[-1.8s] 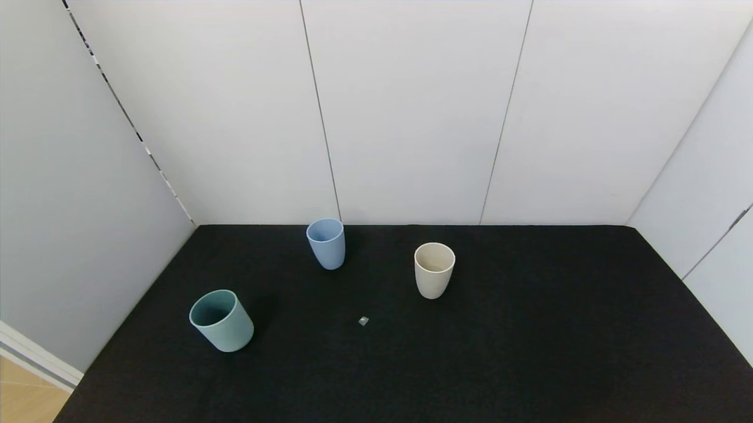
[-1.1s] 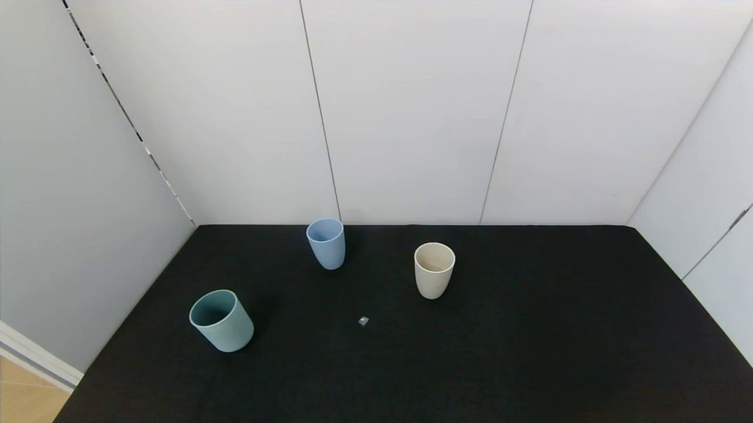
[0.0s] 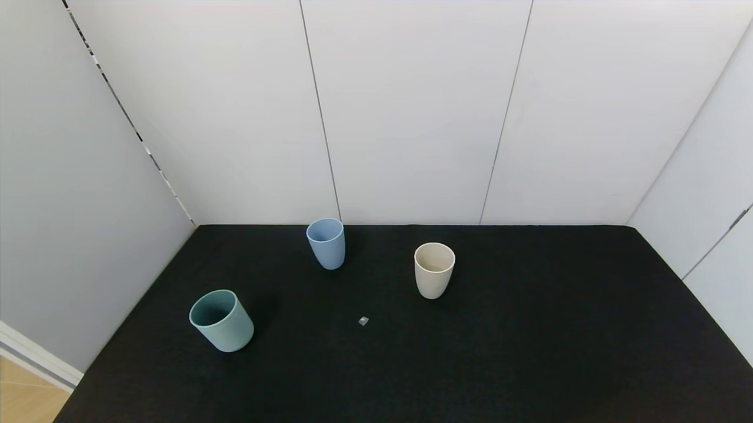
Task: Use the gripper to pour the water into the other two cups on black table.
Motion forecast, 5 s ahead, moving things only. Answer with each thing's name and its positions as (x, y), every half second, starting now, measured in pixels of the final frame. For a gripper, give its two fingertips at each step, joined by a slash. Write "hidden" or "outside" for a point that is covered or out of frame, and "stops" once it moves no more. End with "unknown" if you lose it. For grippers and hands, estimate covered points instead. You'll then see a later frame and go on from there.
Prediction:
teal cup: (221, 321) (221, 321) (221, 321) (221, 321) (221, 321) (221, 321) (221, 321) (219, 320) (220, 314) (221, 292) (227, 260)
robot's left gripper: outside (66, 335)/(150, 337) (139, 341)/(204, 342) (168, 345)/(225, 345) (189, 331)/(242, 333) (199, 330)/(249, 332) (200, 313)/(250, 315) (208, 312)/(243, 314) (210, 309)/(244, 312) (212, 284)/(245, 288) (212, 238)/(245, 244)

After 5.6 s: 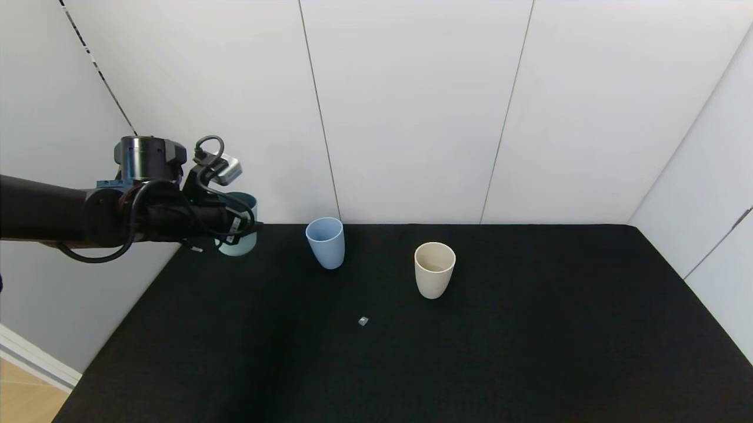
teal cup: (235, 223) (253, 222) (265, 219) (269, 219) (271, 218) (276, 217) (273, 213) (276, 210) stops
robot's left gripper: (226, 212)/(256, 225) (245, 210)/(271, 227) (258, 204)/(282, 225) (268, 204)/(289, 227) (266, 201)/(285, 227) (272, 198)/(289, 227) (271, 197)/(285, 227) (275, 190)/(286, 221) stops

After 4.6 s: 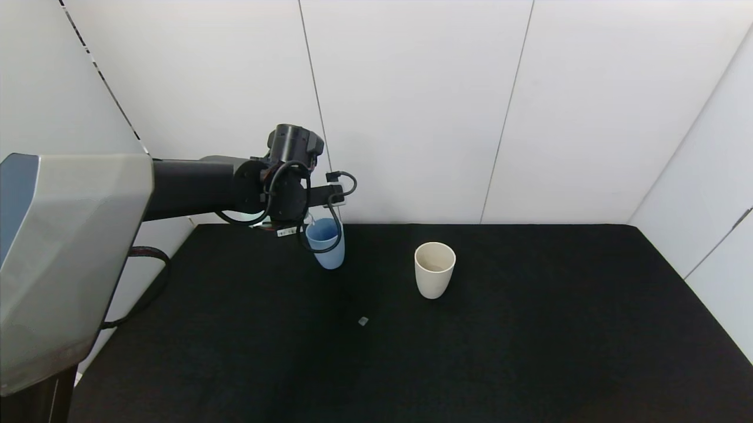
teal cup: (280, 206) (280, 206) (277, 211) (286, 206) (309, 200) (348, 211) (372, 223) (381, 227) (389, 230) (395, 230) (397, 228)
robot's left gripper: (277, 189)/(284, 221) (277, 189)/(285, 221) (275, 192)/(286, 223) (270, 187)/(291, 215) (302, 184)/(328, 209) (343, 192)/(369, 218) (370, 211)/(393, 238) (380, 209)/(400, 238) (384, 209)/(399, 239) (388, 204)/(400, 235) (395, 204)/(403, 235)

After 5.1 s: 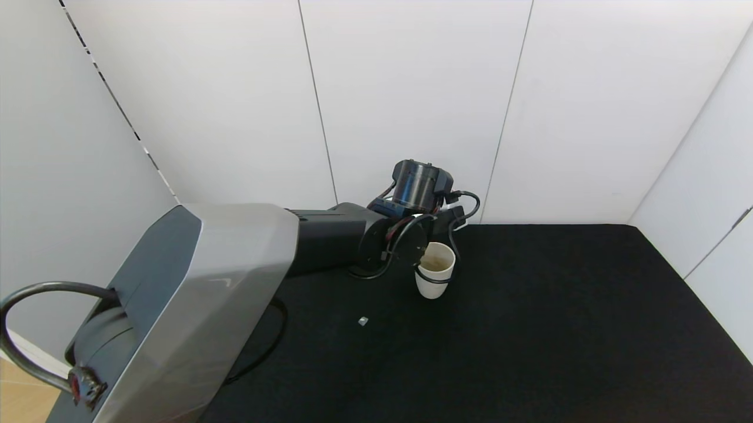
teal cup: (398, 228) (401, 227) (401, 230) (399, 230) (397, 228) (396, 227) (396, 228) (391, 232) (377, 240) (364, 261) (355, 294)
robot's left gripper: (394, 204)/(403, 235) (398, 201)/(404, 233) (397, 204)/(400, 237) (401, 205)/(400, 238) (401, 203)/(396, 236) (404, 195)/(397, 228) (403, 194)/(398, 227) (394, 205)/(397, 238) (368, 209)/(386, 239) (342, 241)/(373, 260) (338, 278)/(376, 289)

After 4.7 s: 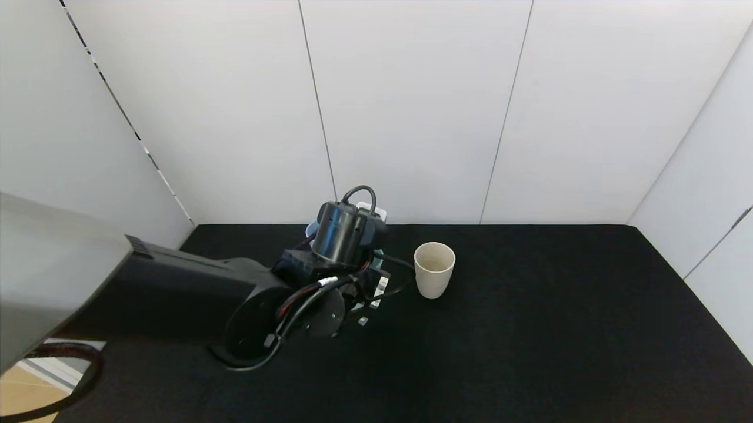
teal cup: (359, 277) (352, 308) (351, 327) (351, 341) (353, 346) (351, 350) stops
robot's left gripper: (338, 258)/(374, 272) (334, 294)/(373, 304) (335, 318)/(373, 326) (336, 327)/(374, 336) (338, 331)/(375, 341) (335, 334)/(376, 344) (331, 329)/(380, 342) (323, 319)/(377, 333) (300, 292)/(363, 308) (236, 281)/(314, 303) (146, 280)/(242, 298)

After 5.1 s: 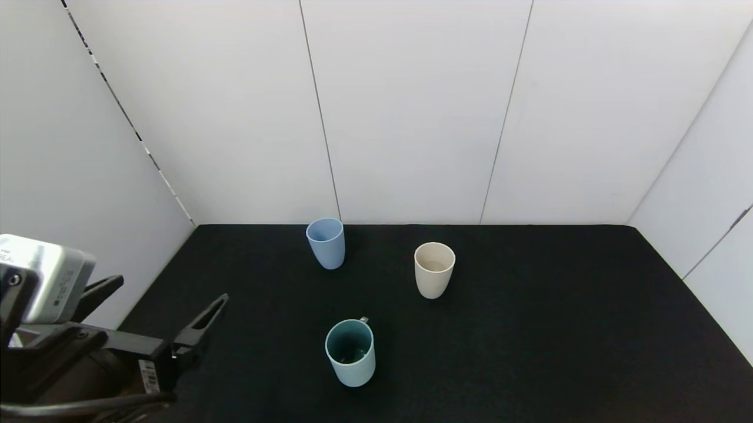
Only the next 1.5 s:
robot's left gripper: (121, 282)/(220, 298) (36, 320)/(136, 338) outside/(59, 418) outside

